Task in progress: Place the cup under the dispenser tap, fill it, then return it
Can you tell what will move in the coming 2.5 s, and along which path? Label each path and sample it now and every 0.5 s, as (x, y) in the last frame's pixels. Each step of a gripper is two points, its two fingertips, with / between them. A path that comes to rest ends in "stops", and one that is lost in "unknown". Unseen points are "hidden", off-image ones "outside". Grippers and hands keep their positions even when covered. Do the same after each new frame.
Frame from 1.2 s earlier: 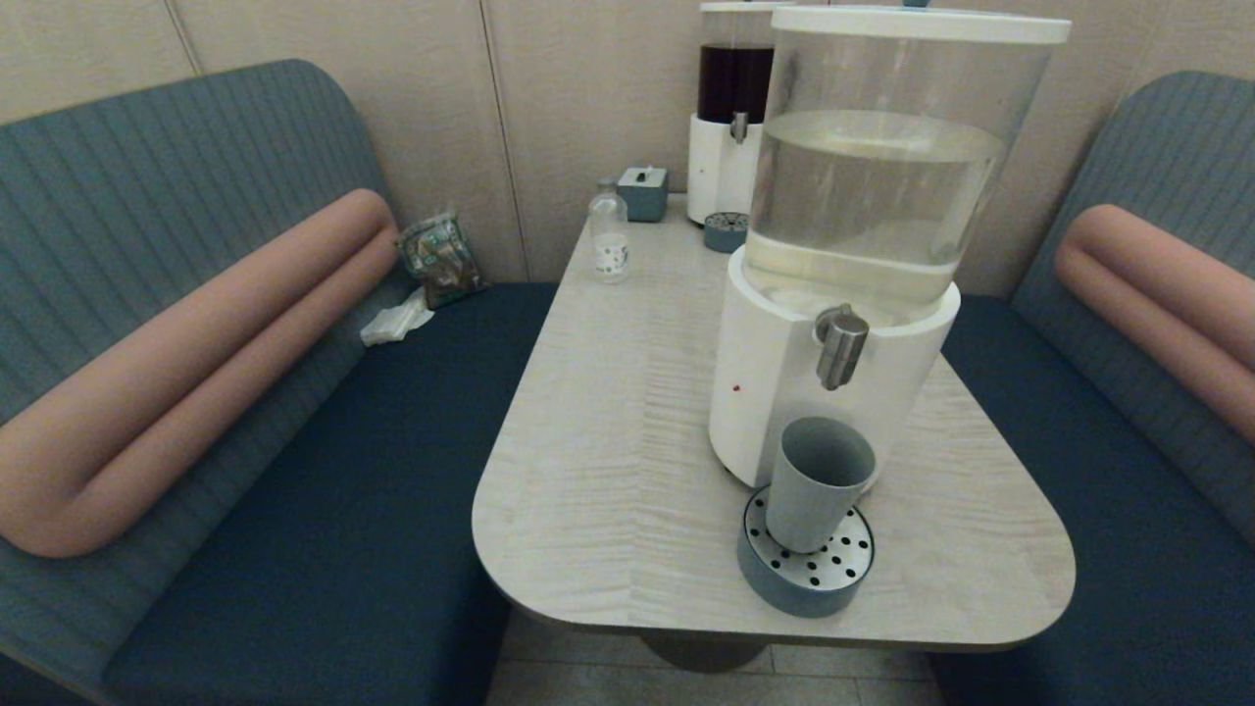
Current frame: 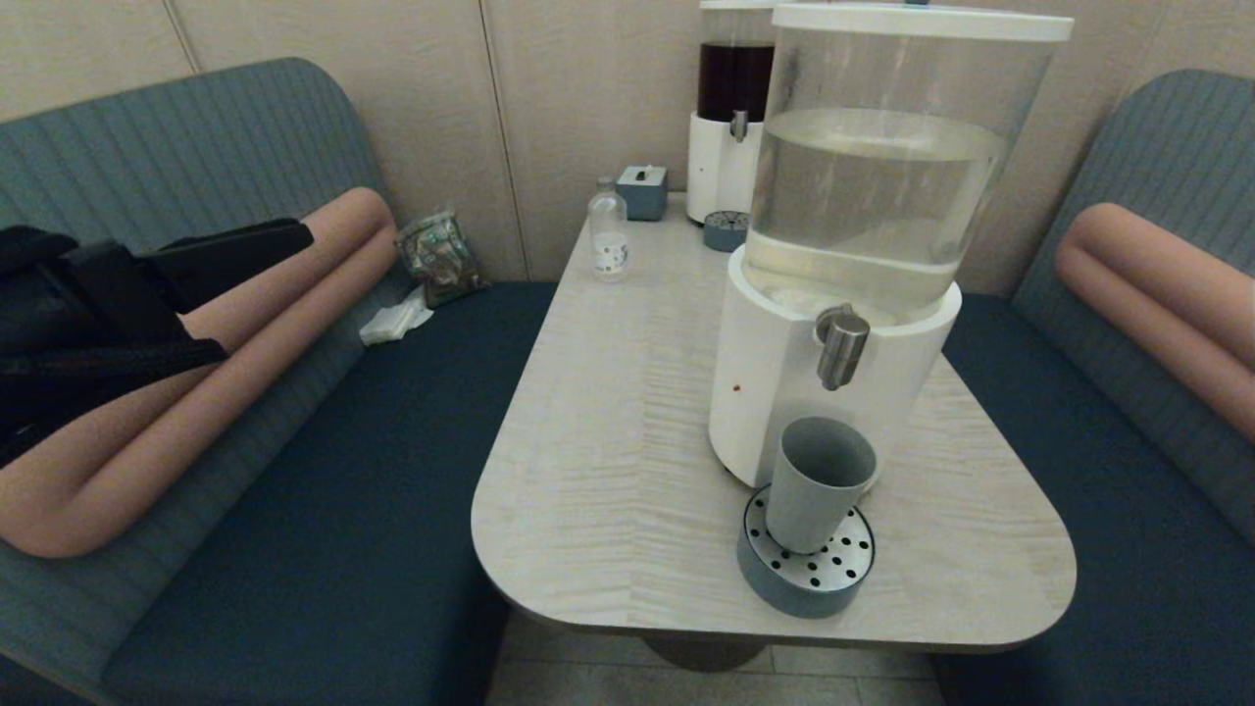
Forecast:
robot's left gripper: (292, 227)/(294, 227) (339, 284)/(356, 281) (424, 368)/(465, 413) (516, 320)/(571, 391) (537, 343)/(588, 404) (520, 352)/(521, 354)

